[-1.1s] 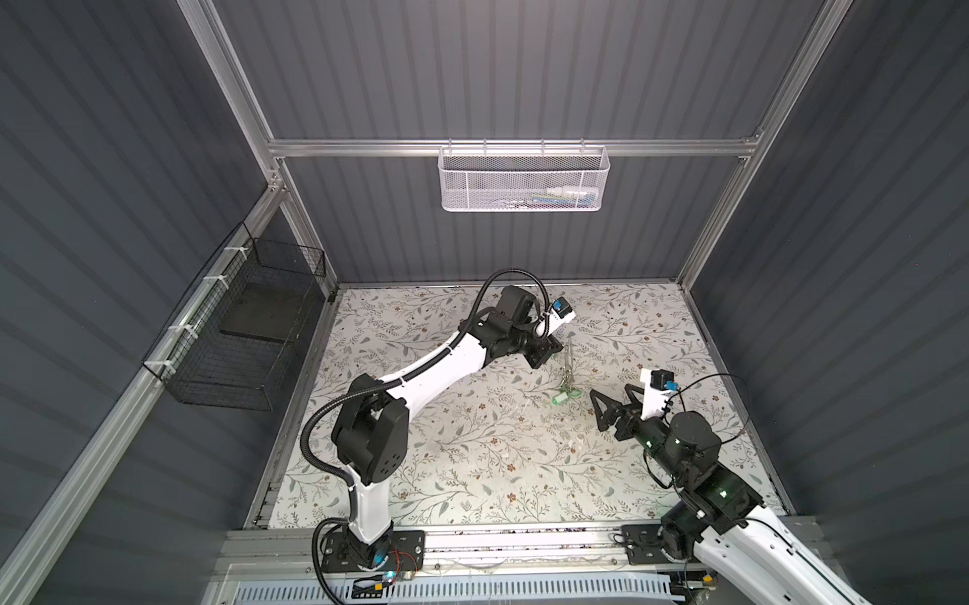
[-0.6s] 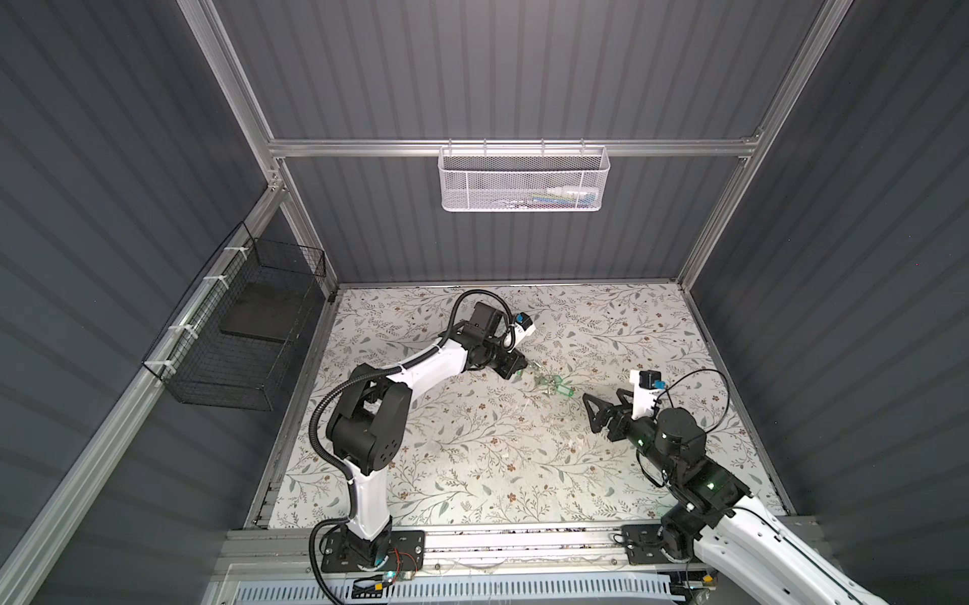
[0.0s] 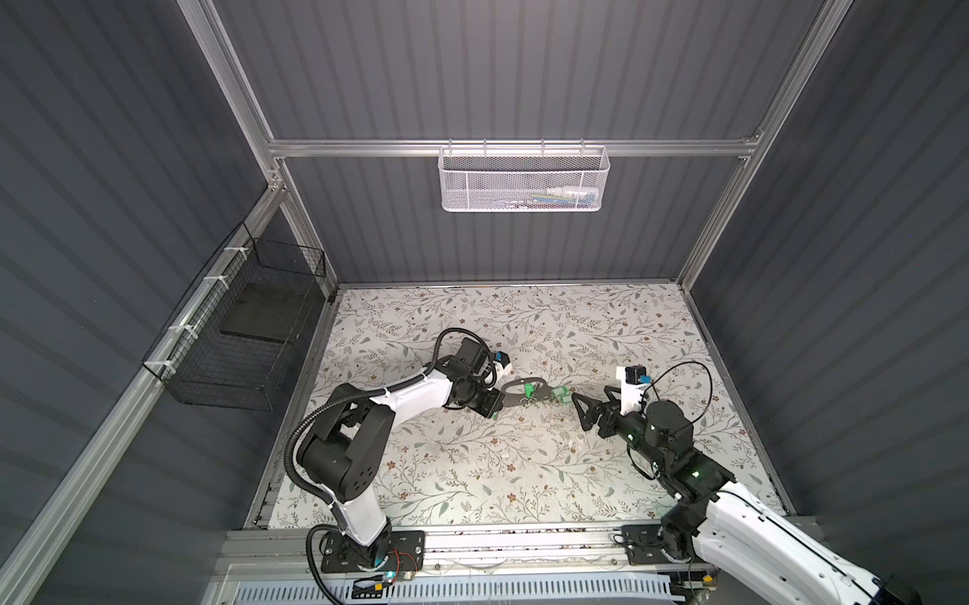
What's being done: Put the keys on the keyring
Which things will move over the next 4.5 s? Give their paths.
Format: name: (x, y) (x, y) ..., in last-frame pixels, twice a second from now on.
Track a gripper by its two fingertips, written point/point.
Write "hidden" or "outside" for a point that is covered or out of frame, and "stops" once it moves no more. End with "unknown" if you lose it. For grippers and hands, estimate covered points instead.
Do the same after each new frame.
robot's left gripper: (500, 406)/(501, 407) (492, 413)/(493, 413) (486, 415)/(492, 418) (479, 399)/(492, 406) (409, 363)/(451, 366) (364, 371)/(403, 363) (370, 372)/(406, 368) stops
robot's right gripper: (573, 394)/(603, 387) (573, 397)/(602, 390) (574, 396)/(603, 390) (575, 396)/(604, 390) (590, 391)/(623, 390) (616, 379)/(658, 383) (626, 374)/(666, 376) (634, 370)/(672, 373) (636, 353)/(673, 358) (636, 353)/(673, 359)

